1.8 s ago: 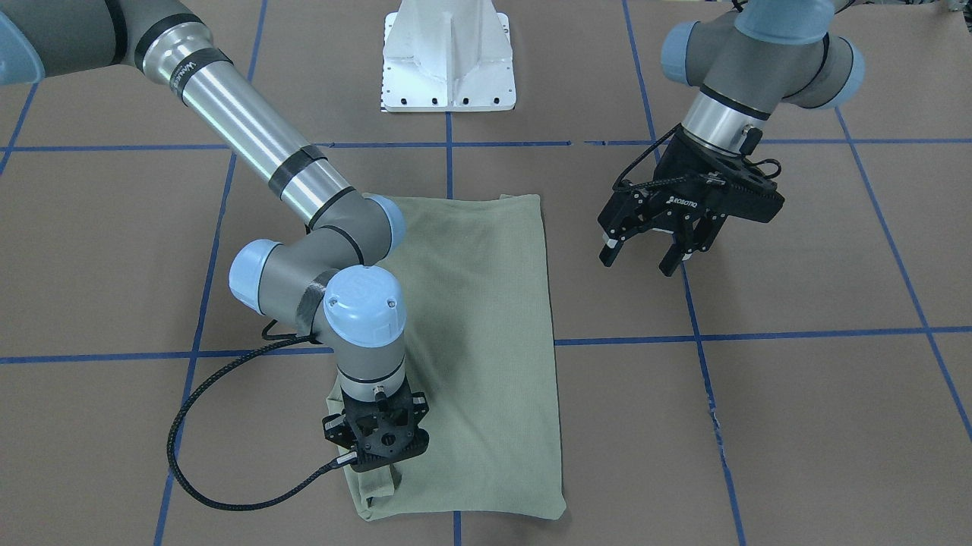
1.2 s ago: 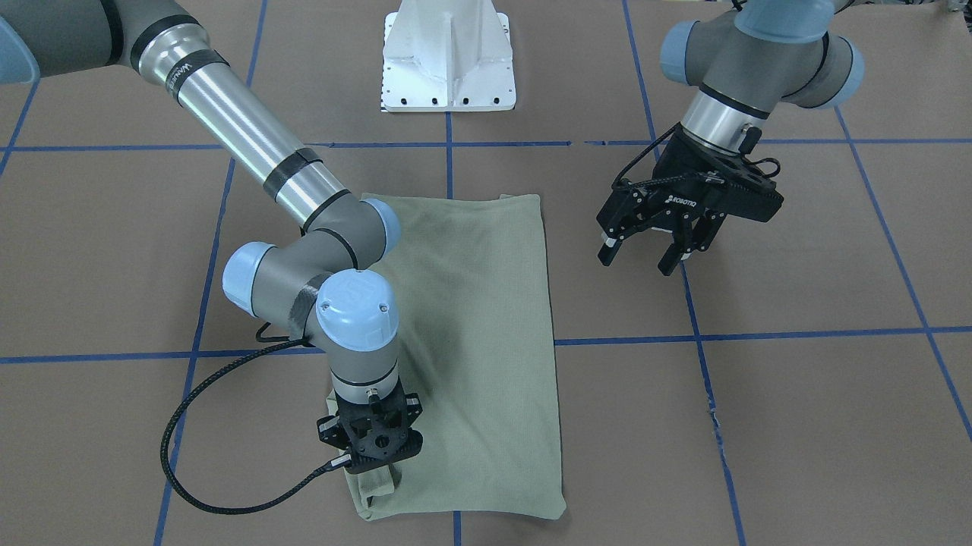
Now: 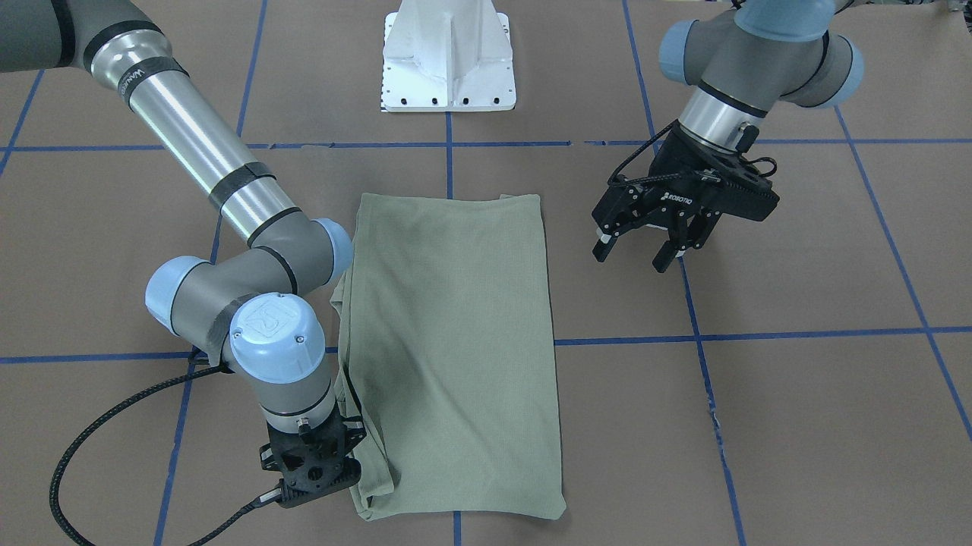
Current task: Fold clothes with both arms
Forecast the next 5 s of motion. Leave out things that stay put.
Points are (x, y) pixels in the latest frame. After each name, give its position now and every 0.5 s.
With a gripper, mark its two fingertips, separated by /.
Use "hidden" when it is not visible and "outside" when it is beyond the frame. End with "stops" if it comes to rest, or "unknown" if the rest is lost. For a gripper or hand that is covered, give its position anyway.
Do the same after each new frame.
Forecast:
robot's left gripper: (654, 270)/(599, 259) (655, 269)/(599, 258) (655, 268)/(600, 257) (655, 268)/(600, 257) (655, 268)/(600, 257) (655, 268)/(600, 257) (655, 268)/(600, 257) (652, 264)/(597, 253) (636, 247)/(585, 238) (580, 213)/(535, 212) (545, 192)/(508, 203)
robot's right gripper: (324, 470)/(324, 470) (370, 443)/(335, 456) (386, 421)/(351, 435) (379, 422)/(361, 429) (372, 426)/(359, 431) (353, 438)/(352, 438) (333, 446)/(308, 455) (346, 443)/(284, 466) (338, 393)/(274, 415) (325, 338)/(263, 353) (308, 303)/(249, 314)

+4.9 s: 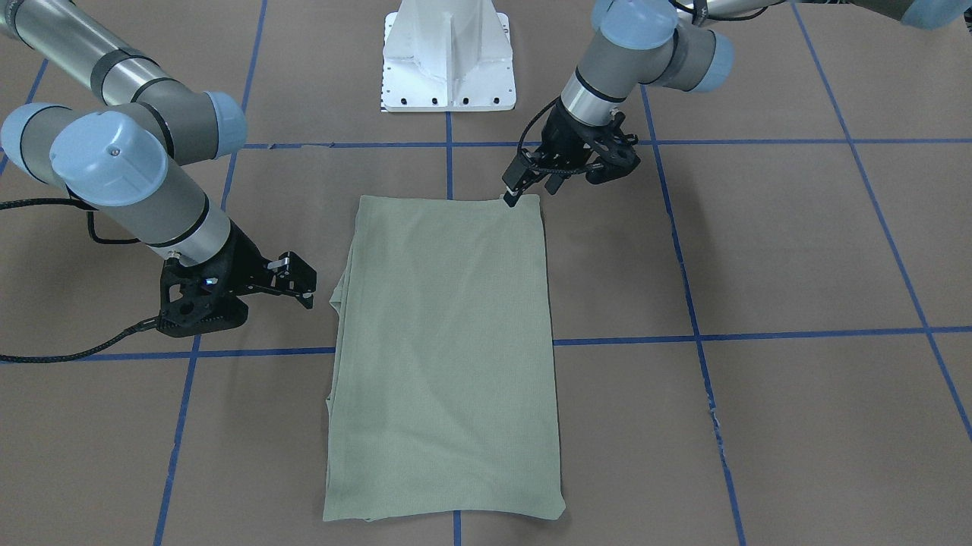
robot's left gripper: (547, 193)/(509, 203) (538, 186)/(502, 201) (544, 195)/(510, 212) (545, 198)/(514, 214) (536, 201)/(517, 211) (532, 203)/(519, 209) (531, 205)/(521, 210) (522, 197)/(519, 198) (512, 180)/(510, 181) stops
robot's right gripper: (310, 304)/(250, 315) (306, 300)/(248, 310) (308, 301)/(250, 309) (308, 301)/(250, 309) (306, 301)/(248, 309) (302, 302)/(244, 309) (300, 303)/(243, 310) (311, 295)/(256, 298) (364, 248)/(315, 242) (393, 221)/(353, 203) (392, 208)/(353, 187)

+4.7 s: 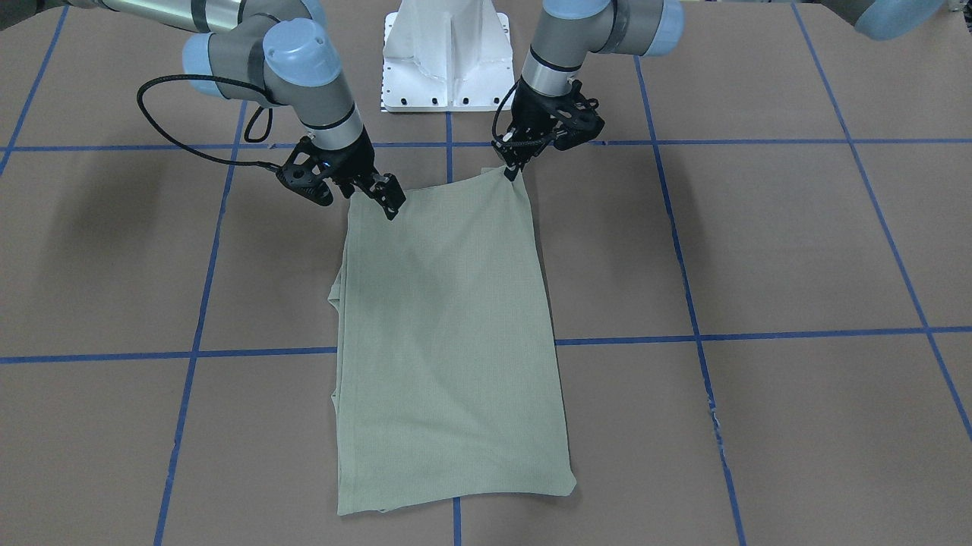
sage green shirt: (448, 344) (448, 344) (448, 344) (448, 344) (448, 342) (448, 337) (450, 325) (452, 300) (456, 274) (458, 270) (461, 289)
robot's left gripper: (511, 177)/(509, 178) (510, 177)/(508, 178) (510, 177)/(508, 178) (511, 177)/(508, 178) (511, 177)/(509, 178) (511, 177)/(509, 178) (504, 162)/(501, 163) (496, 107)/(494, 108) (508, 87)/(505, 88) (534, 161)/(531, 163) (542, 230)/(540, 231)
robot's right gripper: (393, 216)/(353, 197) (392, 209)/(354, 188) (390, 216)/(352, 194) (391, 214)/(353, 193) (384, 211)/(365, 200) (382, 203)/(380, 201) (386, 187)/(384, 186) (371, 139)/(369, 138) (386, 133)/(383, 132) (374, 197)/(372, 196) (388, 264)/(386, 263)

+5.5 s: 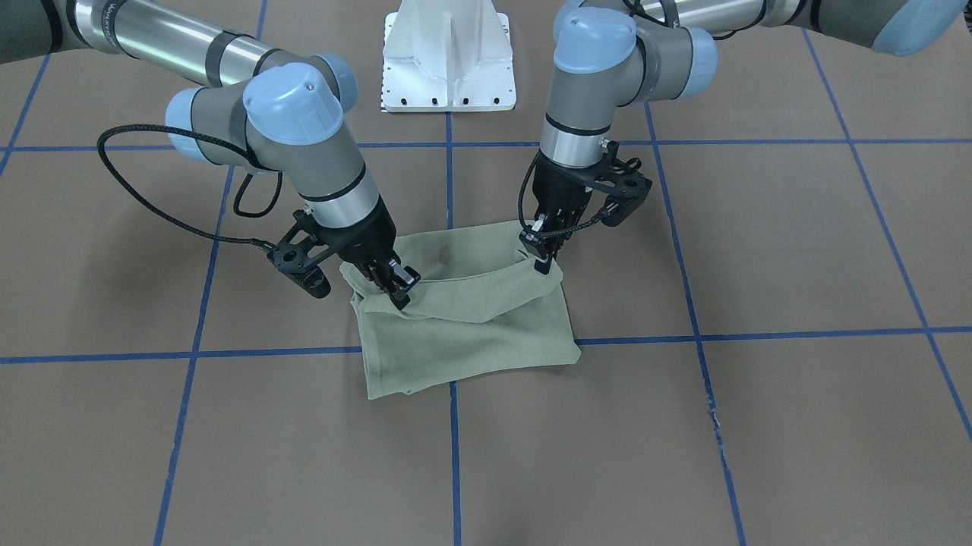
robot's left gripper: (545, 268)/(542, 270) (589, 342)/(573, 360) (633, 345)/(596, 379) (678, 311)/(632, 331) (686, 307)/(639, 326) (695, 310)/(648, 329) (707, 311)/(659, 331) (712, 310)/(664, 330) (730, 310)/(678, 325) (880, 315)/(815, 315) outside/(930, 281)
robot's right gripper: (403, 305)/(400, 303) (397, 372)/(383, 360) (409, 384)/(369, 351) (447, 330)/(400, 306) (477, 287)/(423, 278) (492, 306)/(438, 306) (496, 354)/(441, 356) (504, 394)/(444, 397) (458, 404)/(393, 409) (295, 379)/(225, 388) (64, 336)/outside

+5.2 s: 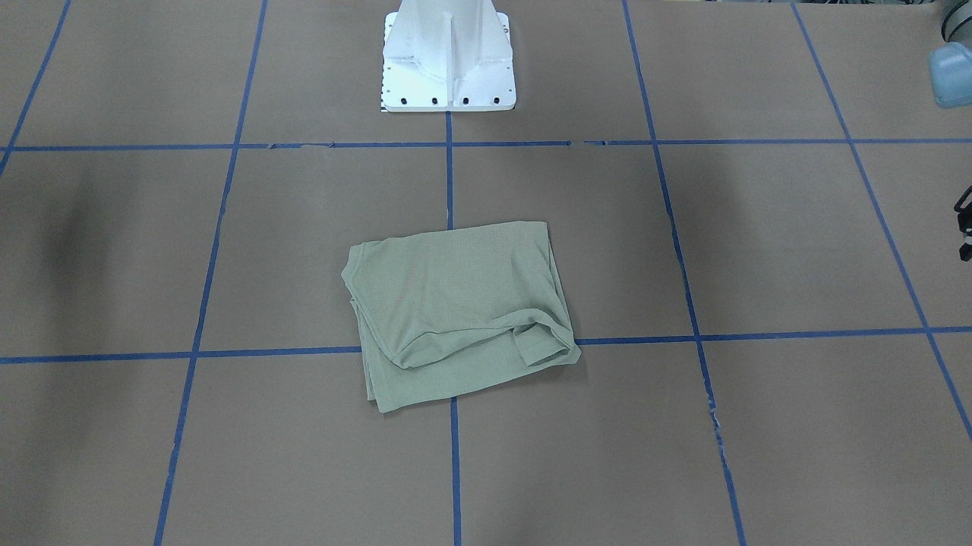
robot's left gripper: outside/(960, 262) outside outside outside outside outside outside outside outside stops

